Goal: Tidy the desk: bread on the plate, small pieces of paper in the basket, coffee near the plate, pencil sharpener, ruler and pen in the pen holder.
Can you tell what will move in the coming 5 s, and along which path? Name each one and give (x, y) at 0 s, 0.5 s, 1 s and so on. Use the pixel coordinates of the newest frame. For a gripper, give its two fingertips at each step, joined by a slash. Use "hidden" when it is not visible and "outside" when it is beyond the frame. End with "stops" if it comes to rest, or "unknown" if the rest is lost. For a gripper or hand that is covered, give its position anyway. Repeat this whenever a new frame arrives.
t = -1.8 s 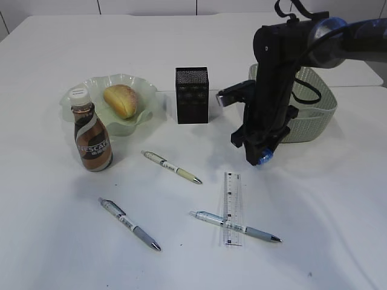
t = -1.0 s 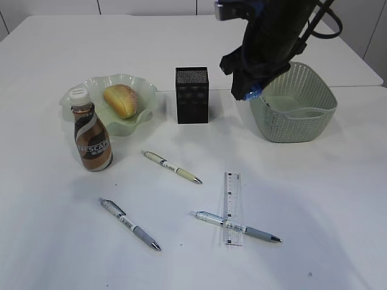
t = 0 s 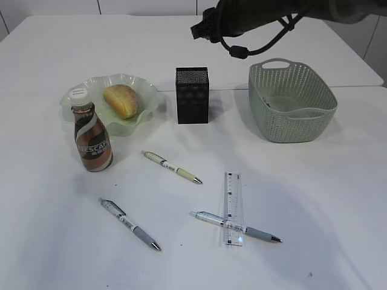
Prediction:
robot's right gripper: (203, 31)/(218, 25) (198, 39)/(212, 35) (193, 54)/(207, 50) (188, 65)/(202, 62) (187, 66)/(201, 62) (186, 70)/(201, 67) (184, 69)/(201, 67) (170, 37)/(189, 35) (178, 12)/(198, 8) (208, 32)/(229, 27) (227, 47)/(253, 48)

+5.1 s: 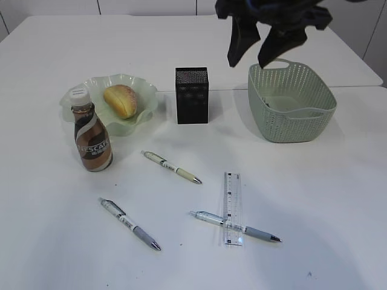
robot's right gripper: (232, 65)/(258, 67) (230, 144)/(259, 145) (231, 161)/(260, 163) (222, 182)/(254, 184) (215, 187)/(246, 189) (215, 197)/(245, 199) (214, 197)/(244, 199) (216, 202)/(245, 204) (216, 202)/(245, 204) (217, 202)/(245, 204) (223, 203)/(240, 203)

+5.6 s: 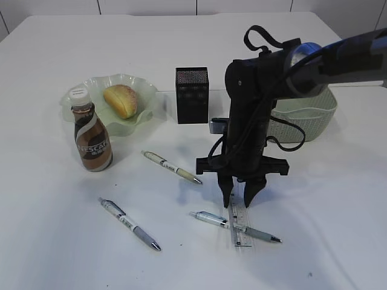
clear plastic ruler: (238, 210) (239, 175) (240, 141) (246, 109) (252, 79) (242, 48) (218, 31) (199, 28) (195, 28) (191, 29) (190, 33)
robot's right gripper: (225, 203)/(242, 204) (212, 169)/(229, 170) (216, 145)/(233, 145) (233, 92)/(252, 92) (244, 67)/(264, 66) (228, 18)/(247, 18) (204, 12)/(220, 11) (185, 17)/(200, 13) (188, 11)/(202, 7) (182, 19)/(195, 15) (184, 27)/(196, 23)

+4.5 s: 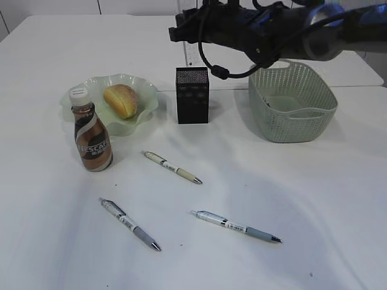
clear plastic ruler: (190, 29) (190, 33) (192, 39) (192, 49) (193, 55) (193, 60) (191, 78) (186, 86) stops
robot's right gripper: (181, 20)/(195, 16) (184, 27)/(196, 24) (186, 37)/(198, 34) (185, 45)/(197, 41) (188, 51)/(200, 47) (189, 58)/(204, 53) (192, 63)/(210, 59) (201, 44)/(221, 40) (210, 57)/(231, 52) (226, 62)/(249, 55) (214, 88)/(235, 80)

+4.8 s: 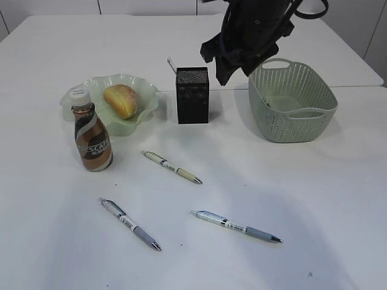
robot's right gripper: (221, 82)/(243, 74) (202, 88)/(223, 80) (216, 138)/(233, 123) (239, 195)/(249, 175) (232, 209)/(240, 188) (230, 227)/(238, 207) (227, 233)/(235, 213) (225, 231)/(233, 211) (223, 233)/(232, 213) (227, 231)/(234, 211) (226, 228)/(232, 205)

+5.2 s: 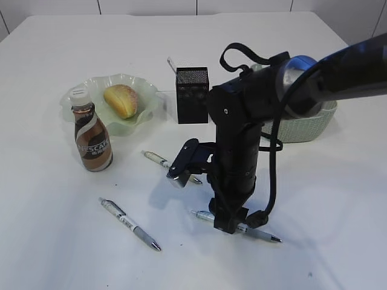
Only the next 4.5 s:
light blue pen: (236, 227) (236, 227) (236, 227) (238, 226) (236, 227) (224, 211) (200, 176) (171, 116) (152, 77) (157, 47)
robot's right gripper: (226, 231)/(232, 209) (225, 235)/(231, 213) (225, 235)/(232, 213) (228, 231)/(231, 219) (228, 231)/(230, 226) (214, 215)/(217, 210) (191, 176)/(196, 172) (158, 107)/(163, 104) (147, 75)/(152, 72) (153, 44)/(158, 41)

